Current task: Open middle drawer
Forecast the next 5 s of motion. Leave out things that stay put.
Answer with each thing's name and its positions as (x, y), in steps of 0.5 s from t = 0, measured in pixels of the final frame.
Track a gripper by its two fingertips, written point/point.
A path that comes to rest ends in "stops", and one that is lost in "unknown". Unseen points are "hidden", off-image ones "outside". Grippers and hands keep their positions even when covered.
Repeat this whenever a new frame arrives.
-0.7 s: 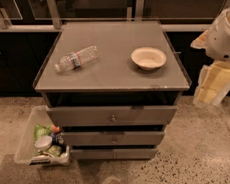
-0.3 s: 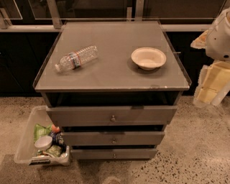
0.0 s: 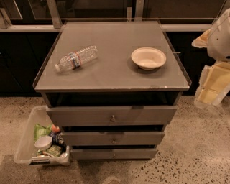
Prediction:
robot gripper: (193, 44)/(198, 105) (193, 62)/(193, 132) (175, 94)/(170, 159) (157, 122)/(148, 177) (155, 130)/(146, 183) (157, 127)/(143, 172) (158, 125)/(141, 166) (156, 128)/(139, 168) (151, 135)/(133, 171) (145, 135)/(127, 167) (147, 135)/(127, 165)

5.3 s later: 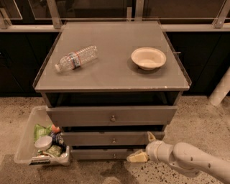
gray drawer with metal knob: (113, 137) (113, 137) (113, 137) (113, 137) (113, 138) (113, 140) (112, 141) (113, 142) (113, 146) (112, 148) (112, 150)
robot gripper: (148, 132)/(128, 159) (148, 129)/(127, 152) (149, 126)/(126, 147) (148, 126)/(126, 144) (148, 126)/(126, 145) (149, 128)/(126, 148) (149, 130)/(126, 151) (151, 132)/(129, 153) (152, 139)/(132, 161) (152, 147)/(137, 170) (154, 157)/(149, 178)

